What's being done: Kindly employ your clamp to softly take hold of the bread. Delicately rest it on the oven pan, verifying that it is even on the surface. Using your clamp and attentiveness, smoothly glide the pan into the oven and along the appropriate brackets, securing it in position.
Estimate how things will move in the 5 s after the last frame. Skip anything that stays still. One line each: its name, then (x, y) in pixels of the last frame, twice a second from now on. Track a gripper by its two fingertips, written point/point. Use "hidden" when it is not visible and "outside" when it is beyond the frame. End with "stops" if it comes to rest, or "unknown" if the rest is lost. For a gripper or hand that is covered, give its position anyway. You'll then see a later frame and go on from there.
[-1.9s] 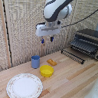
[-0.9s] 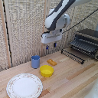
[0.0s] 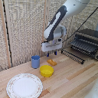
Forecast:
golden bread loaf: (52, 62) (52, 62) (52, 62) (52, 62) (52, 62) (52, 62) (50, 59) (49, 51) (49, 42) (55, 31) (63, 28)
gripper: (56, 54)/(49, 56) (56, 58)/(49, 59) (56, 59)/(49, 61) (54, 60)/(48, 62) (55, 61)/(48, 63) (53, 61)/(48, 63) (52, 59)/(47, 60) (52, 50)/(47, 50) (52, 41)/(47, 41) (58, 31)/(53, 31) (66, 29)/(61, 28)

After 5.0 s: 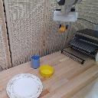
golden bread loaf: (63, 28) (69, 31) (76, 34) (79, 37) (82, 41) (82, 42) (82, 44) stops
gripper: (66, 29)/(61, 28) (73, 30)/(68, 30) (81, 34)/(75, 33) (86, 38)/(81, 38) (88, 41)/(83, 40) (88, 41)/(81, 40) (88, 35)/(80, 34) (92, 23)/(83, 23) (96, 16)/(86, 17) outside/(88, 15) outside/(88, 14)

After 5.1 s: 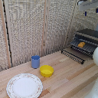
gripper: outside/(88, 14) (96, 10)/(86, 15) (96, 10)/(86, 16) (93, 11)/(84, 18) (86, 17)/(79, 23) (81, 23)/(75, 30) (77, 29)/(73, 36) (73, 37)/(70, 44) (73, 42)/(71, 49) (78, 43)/(76, 49) (81, 44)/(78, 50)

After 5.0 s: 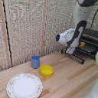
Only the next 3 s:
golden bread loaf: (82, 45) (83, 43) (83, 43) (83, 43) (85, 43) (87, 42) (87, 42)
grey ridged oven pan: (84, 45) (85, 45) (86, 44) (86, 44) (87, 44) (89, 43) (90, 43)
gripper: (81, 44)/(78, 50) (80, 46)/(79, 48) (80, 45)/(79, 47) (81, 44)/(80, 46) (82, 45)/(81, 46) (86, 44)/(85, 46) (86, 43)/(85, 45)

